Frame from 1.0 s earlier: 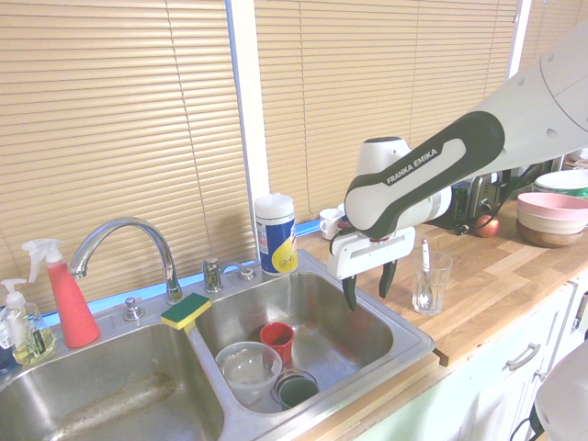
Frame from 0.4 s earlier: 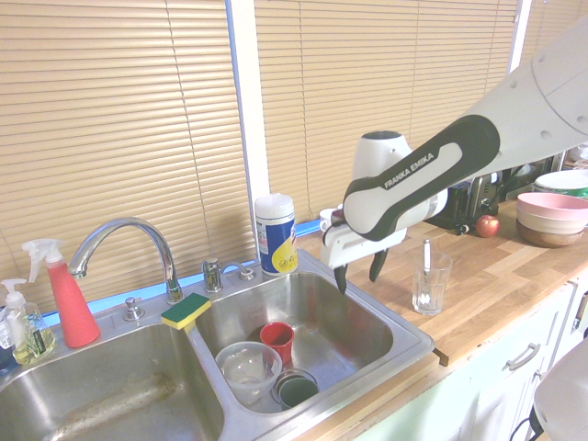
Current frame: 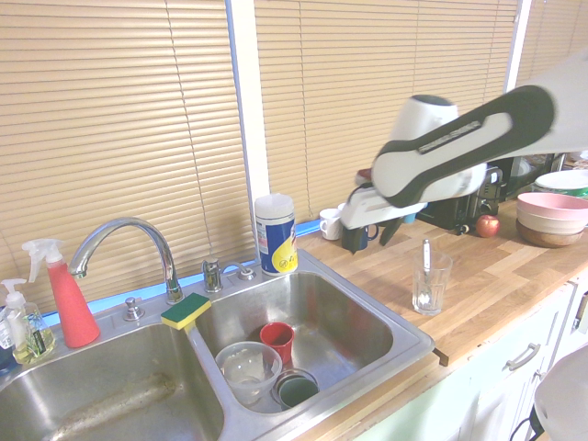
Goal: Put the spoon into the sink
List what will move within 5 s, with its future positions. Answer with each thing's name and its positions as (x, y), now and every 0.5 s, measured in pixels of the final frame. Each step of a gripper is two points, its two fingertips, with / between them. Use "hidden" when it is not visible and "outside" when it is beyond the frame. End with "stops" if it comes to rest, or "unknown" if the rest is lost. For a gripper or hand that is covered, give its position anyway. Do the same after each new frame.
white-handled metal spoon: (426, 276) (426, 276) (426, 276) (426, 276) (426, 276) (426, 276) (423, 276) (430, 256) (438, 232) (370, 216) (305, 267)
robot gripper: (353, 255)/(382, 246) (394, 236)/(421, 228) (406, 232)/(434, 224) (410, 244)/(436, 238) (411, 247)/(434, 241) (416, 250)/(429, 246) (415, 251)/(424, 248) (426, 229)/(433, 225) (438, 202)/(445, 199) (360, 186)/(367, 183) (287, 247)/(294, 243)

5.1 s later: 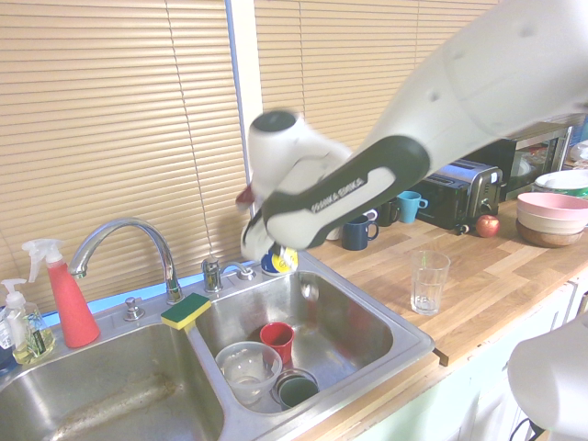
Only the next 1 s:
white-handled metal spoon: (297, 275) (317, 315) (336, 355)
robot gripper: (277, 255)/(284, 252) (294, 298)/(300, 293) (311, 340)/(317, 334)

